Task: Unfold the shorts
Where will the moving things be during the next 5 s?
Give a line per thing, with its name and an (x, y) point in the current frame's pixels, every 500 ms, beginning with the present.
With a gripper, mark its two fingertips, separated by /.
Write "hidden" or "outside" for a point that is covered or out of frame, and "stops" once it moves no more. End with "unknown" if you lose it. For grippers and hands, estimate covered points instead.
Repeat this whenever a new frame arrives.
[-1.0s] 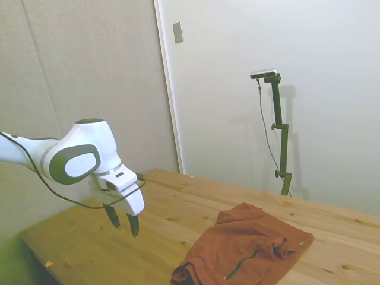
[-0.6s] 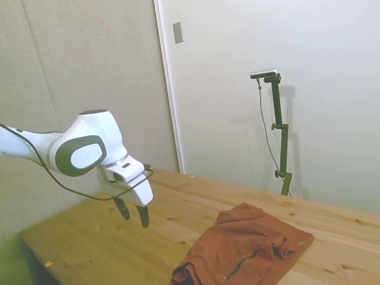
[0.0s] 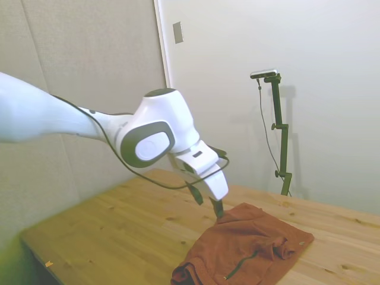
rust-red shorts: (241, 249) (241, 249) (241, 249) (241, 249) (242, 249) (243, 249) (243, 247) (242, 242) (230, 237) stops
robot gripper: (201, 204)/(220, 218) (250, 221)/(270, 241) (262, 230)/(279, 251) (265, 236)/(279, 256) (264, 230)/(275, 244) (263, 223)/(270, 231) (254, 211)/(259, 214) (214, 179)/(220, 180) (170, 173)/(175, 174) (171, 184)/(177, 184) (173, 190)/(183, 190)

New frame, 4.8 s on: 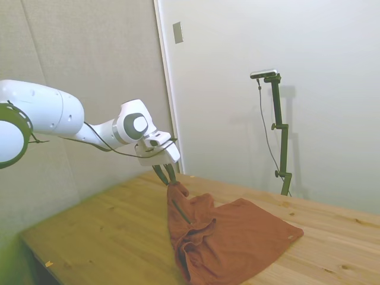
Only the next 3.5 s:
rust-red shorts: (227, 238) (227, 238) (227, 238) (227, 238) (227, 238) (228, 238) (228, 239) (212, 239)
robot gripper: (167, 185)/(174, 183) (181, 199)/(196, 199) (195, 213)/(217, 215) (198, 219)/(221, 221) (200, 222)/(217, 225) (204, 223)/(212, 225) (198, 216)/(203, 217) (154, 216)/(159, 217)

